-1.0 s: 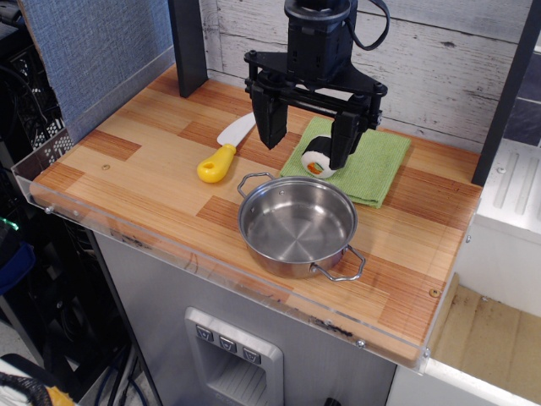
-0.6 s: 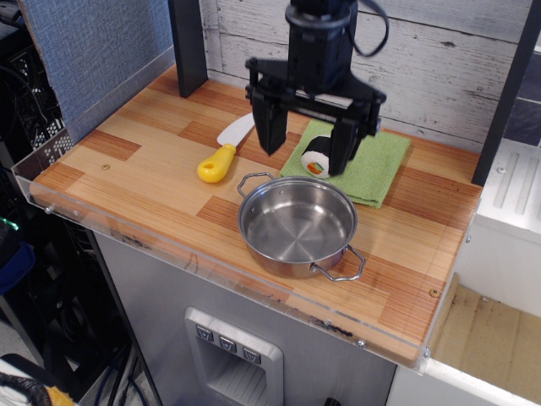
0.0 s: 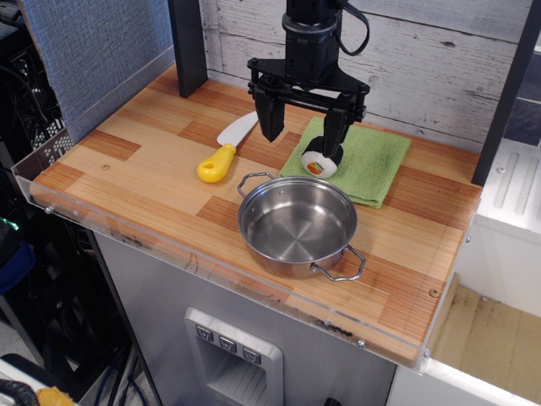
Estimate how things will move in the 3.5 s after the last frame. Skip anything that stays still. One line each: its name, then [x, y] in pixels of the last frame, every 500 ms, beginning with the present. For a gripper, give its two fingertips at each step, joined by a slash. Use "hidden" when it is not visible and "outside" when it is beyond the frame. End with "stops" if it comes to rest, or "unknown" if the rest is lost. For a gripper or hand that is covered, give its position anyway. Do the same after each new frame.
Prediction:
toy sushi roll: [322, 156] [322, 156] [322, 156] [317, 144] [301, 165] [281, 208] [268, 224] [268, 225]
black robot gripper: [271, 140]/[329, 156] [280, 154]/[333, 167] [296, 163]/[337, 172] [296, 154]/[334, 162] [279, 176]/[319, 184] [259, 213]/[303, 224] [248, 206]/[310, 221] [234, 116]/[304, 130]

